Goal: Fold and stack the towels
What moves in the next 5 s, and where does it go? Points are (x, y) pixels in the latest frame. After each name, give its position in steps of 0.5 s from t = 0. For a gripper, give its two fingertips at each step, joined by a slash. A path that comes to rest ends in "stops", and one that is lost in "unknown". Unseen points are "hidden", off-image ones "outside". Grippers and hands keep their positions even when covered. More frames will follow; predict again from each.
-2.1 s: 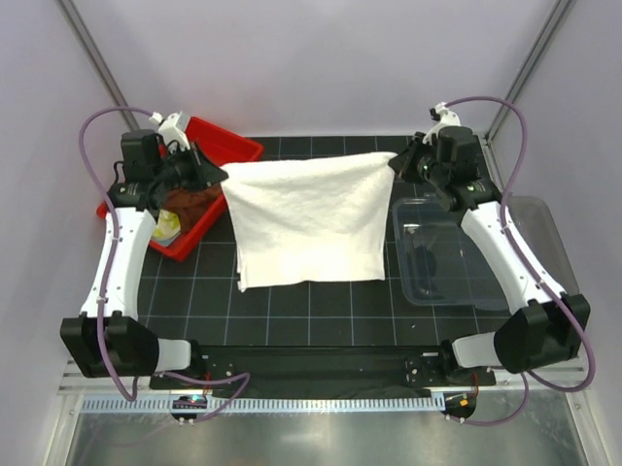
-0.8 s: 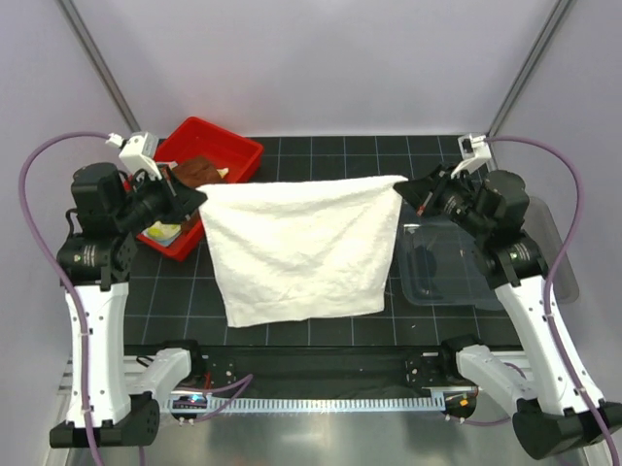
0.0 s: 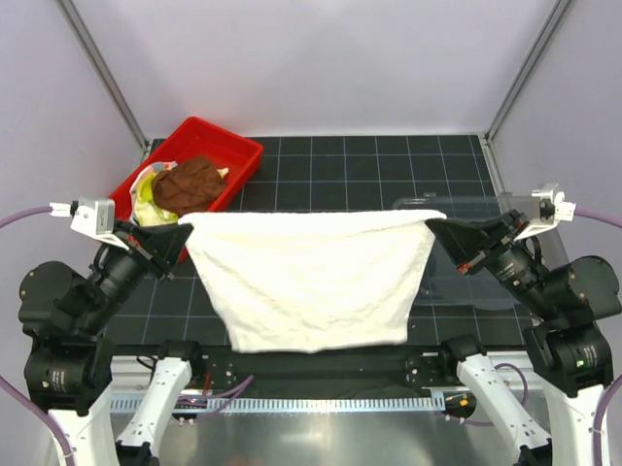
white towel: (313, 278) (305, 285) (311, 271) (311, 273) (311, 273) (311, 269) stops
robot's left gripper: (191, 220)/(191, 220) (220, 226)/(221, 226) (218, 172)/(228, 170) (251, 225)/(262, 224) (241, 285)/(251, 281) (239, 272)/(250, 268) (223, 271)/(237, 264) (221, 303)/(238, 289) (220, 308)/(237, 294) (216, 312)/(232, 296) (215, 316)/(232, 301)
robot's right gripper: (430, 214)/(430, 213) (374, 216)/(374, 216) (360, 176)/(370, 178) (358, 198)/(370, 200) (347, 283)/(357, 283) (348, 293)/(357, 293) (366, 287)/(376, 290) (387, 308)/(400, 314) (383, 312)/(396, 319) (388, 314)/(389, 314) (385, 309)/(386, 309)

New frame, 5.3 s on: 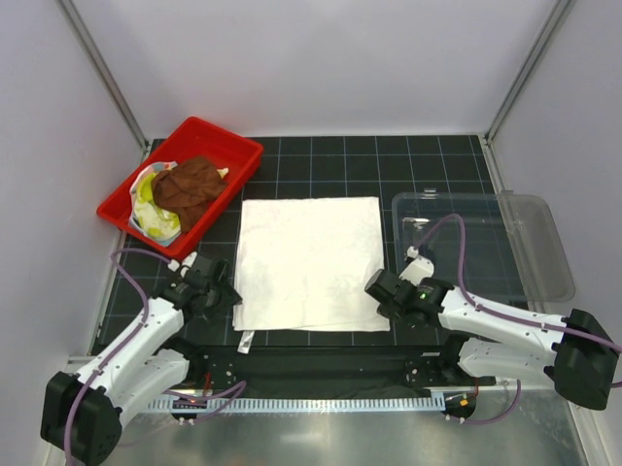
robot's left gripper: (225, 313)/(239, 301) (232, 313)/(236, 310) (233, 315)/(240, 310) (235, 307)/(235, 307) (228, 286)/(228, 286) (223, 289)/(223, 289) (223, 296)/(232, 291) (237, 317)/(244, 313) (236, 319)/(244, 315) (240, 315)/(240, 315) (237, 281)/(237, 281)
robot's right gripper: (385, 309)/(385, 309) (383, 307)/(383, 307) (380, 307)/(381, 307) (379, 305)/(379, 305) (377, 294)/(378, 295) (375, 318)/(376, 318) (371, 318)/(372, 318) (387, 311)/(387, 311) (387, 310)/(387, 310) (386, 310)/(387, 310) (374, 292)/(375, 292)

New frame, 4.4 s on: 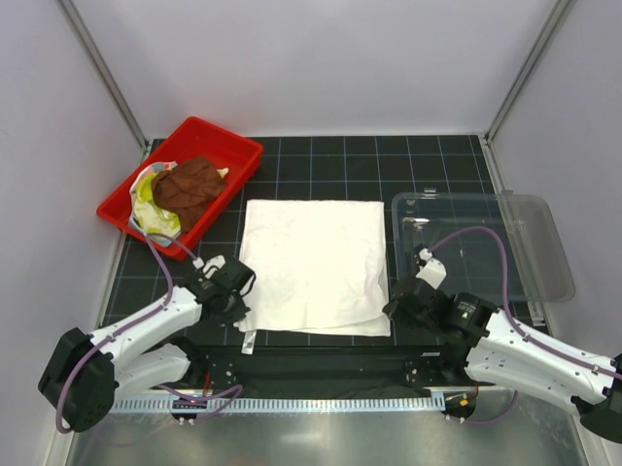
white towel: (314, 267) (313, 267) (314, 271) (314, 274) (315, 274) (316, 275) (315, 276) (313, 278) (308, 279) stops
robot's left gripper: (240, 317)/(240, 317) (239, 282)/(239, 282) (233, 304)/(233, 304) (230, 303)/(231, 302) (258, 240)/(275, 236) (290, 238)/(305, 237) (289, 240)/(305, 238) (283, 243)/(300, 240) (271, 246)/(290, 242) (269, 248)/(288, 244) (256, 212)/(280, 211)
robot's right gripper: (386, 310)/(387, 310) (380, 295)/(380, 295) (381, 337)/(381, 337) (383, 338)/(384, 338) (386, 336)/(387, 336) (387, 329)/(388, 330) (389, 348)/(390, 348) (373, 323)/(390, 330) (376, 223)/(389, 227) (364, 220)/(375, 221) (354, 203)/(368, 201)

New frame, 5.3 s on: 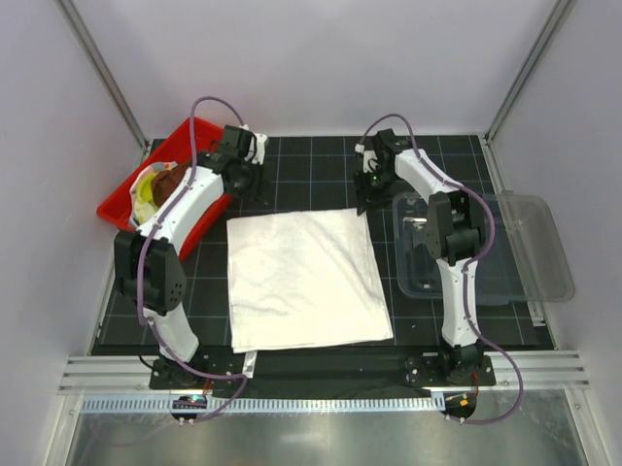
robot's left gripper: (248, 197)/(269, 201) (260, 249)/(279, 249) (259, 254)/(279, 253) (273, 281)/(292, 280) (270, 289)/(289, 286) (270, 289)/(289, 286) (268, 287)/(289, 284) (260, 283)/(280, 279) (259, 282)/(280, 279) (297, 292)/(318, 292) (293, 306)/(314, 305)
robot's right gripper: (359, 214)/(370, 213) (361, 216)/(368, 216) (365, 218)/(365, 218) (362, 218)/(367, 219) (367, 217)/(367, 217) (373, 216)/(373, 216) (367, 214)/(372, 214) (372, 264)/(378, 265) (366, 274)/(373, 275) (361, 279)/(368, 281) (362, 280)/(364, 281)

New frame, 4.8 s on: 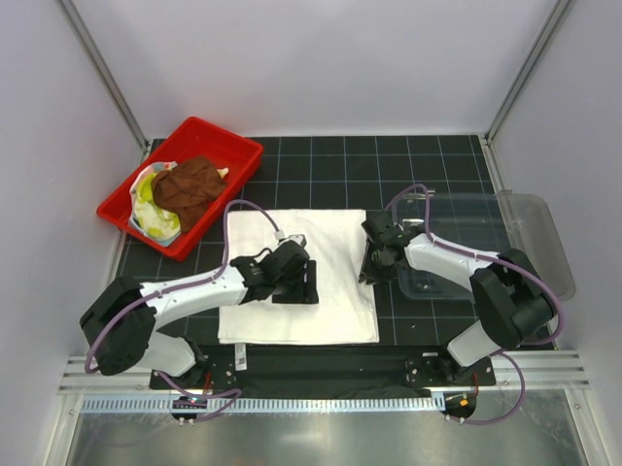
white towel: (298, 278) (298, 278) (298, 278) (298, 278) (299, 278) (300, 278) (300, 279) (300, 279) (302, 276) (304, 273) (307, 269)
robot's left gripper: (296, 299)/(317, 299) (293, 307)/(313, 306) (293, 307)/(314, 306) (294, 301)/(316, 300) (251, 244)/(272, 236) (244, 202)/(266, 200) (255, 189)/(273, 195) (254, 184)/(270, 192) stops
robot's right gripper: (361, 280)/(367, 282) (365, 281)/(365, 281) (374, 279)/(374, 279) (371, 276)/(376, 277) (375, 324)/(379, 325) (353, 260)/(365, 261) (342, 196)/(355, 191) (359, 210)/(369, 204) (357, 214)/(366, 209) (363, 210)/(363, 210) (372, 204)/(372, 204)

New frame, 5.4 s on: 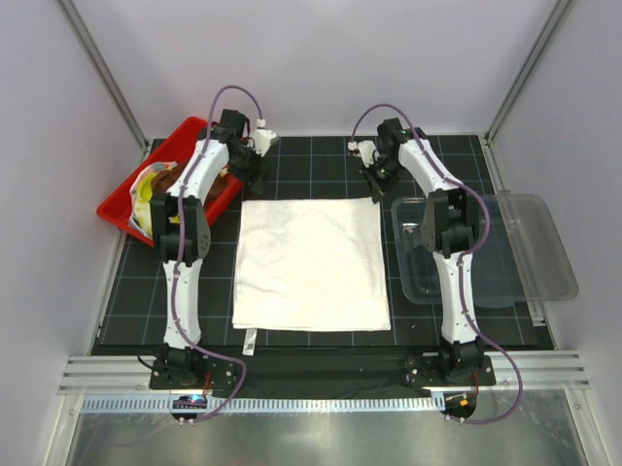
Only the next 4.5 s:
white towel: (311, 266) (313, 264) (314, 262) (315, 261) (315, 261) (315, 261) (315, 261) (316, 250) (317, 238) (315, 222)
robot's left gripper: (249, 182)/(262, 191) (252, 189)/(263, 198) (257, 189)/(265, 197) (254, 189)/(260, 198) (257, 192)/(263, 201) (254, 193)/(262, 203) (257, 198)/(263, 205) (260, 201)/(260, 201) (255, 181)/(255, 181) (244, 169)/(244, 169)
robot's right gripper: (375, 201)/(375, 201) (379, 200)/(379, 200) (380, 198)/(380, 198) (381, 198)/(381, 198) (381, 197)/(381, 197) (381, 197)/(381, 197) (382, 197)/(382, 197) (381, 195)/(382, 195) (384, 176)/(384, 176) (384, 160)/(384, 160)

